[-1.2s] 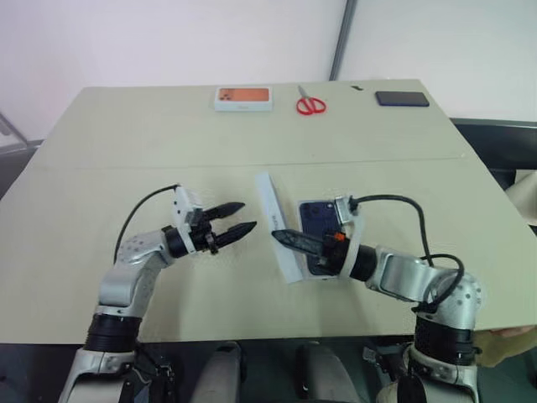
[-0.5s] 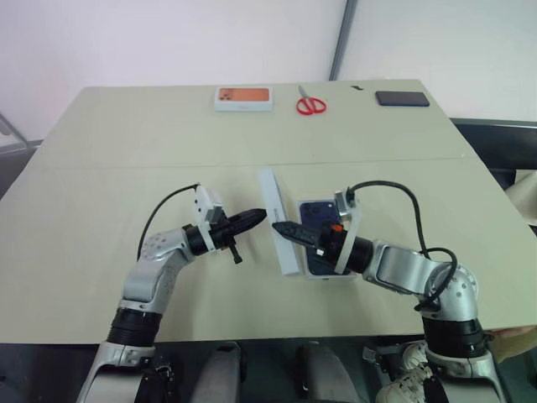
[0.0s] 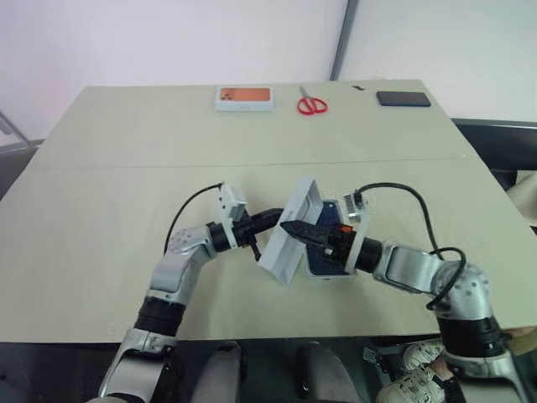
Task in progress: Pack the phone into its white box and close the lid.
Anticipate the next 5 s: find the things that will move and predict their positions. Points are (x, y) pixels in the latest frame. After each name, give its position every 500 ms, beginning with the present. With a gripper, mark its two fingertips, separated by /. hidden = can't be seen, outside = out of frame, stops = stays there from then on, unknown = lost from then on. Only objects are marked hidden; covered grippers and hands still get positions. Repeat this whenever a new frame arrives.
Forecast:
white box lid with blue phone picture: (291, 231) (305, 218) (307, 220) (294, 220) (293, 221) (298, 221) (310, 224) (323, 228) (328, 232) stops
left gripper: (286, 215)/(284, 211) (294, 212)/(293, 209) (296, 207)/(294, 205) (289, 204)/(288, 201) (264, 198)/(263, 195) (276, 214)/(274, 212) (286, 219)/(284, 216) (296, 226)/(294, 223) (302, 231)/(300, 228) stops
right gripper: (279, 224)/(284, 228) (308, 215)/(314, 216) (316, 222)/(323, 218) (331, 239)/(343, 227) (325, 217)/(336, 205) (326, 214)/(329, 212) (334, 217)/(336, 215) (344, 223)/(346, 222) (351, 229)/(353, 228) (352, 234)/(354, 231) (353, 237)/(354, 234)

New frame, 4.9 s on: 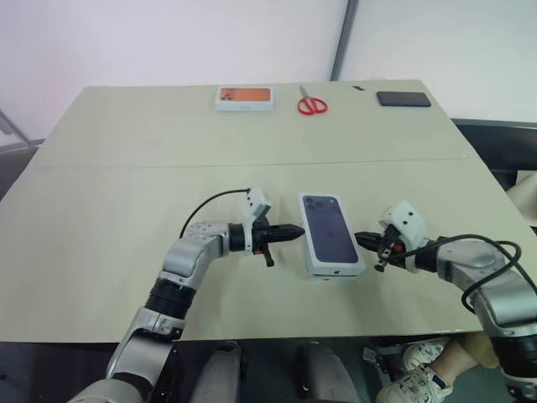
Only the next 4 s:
white box lid with blue phone picture: (331, 233) (328, 236) (326, 238) (323, 239) stops
left gripper: (305, 232)/(304, 229) (300, 230)/(298, 227) (294, 228)/(293, 226) (310, 206)/(309, 204) (308, 231)/(307, 229) (305, 218)/(303, 216) (301, 213)/(294, 201) (248, 221)/(232, 202) (211, 232)/(191, 211)
right gripper: (353, 236)/(355, 233) (350, 239)/(352, 237) (348, 243)/(349, 240) (339, 228)/(341, 226) (327, 240)/(329, 238) (330, 221)/(333, 219) (324, 219)/(329, 210) (336, 229)/(350, 205) (347, 243)/(364, 212)

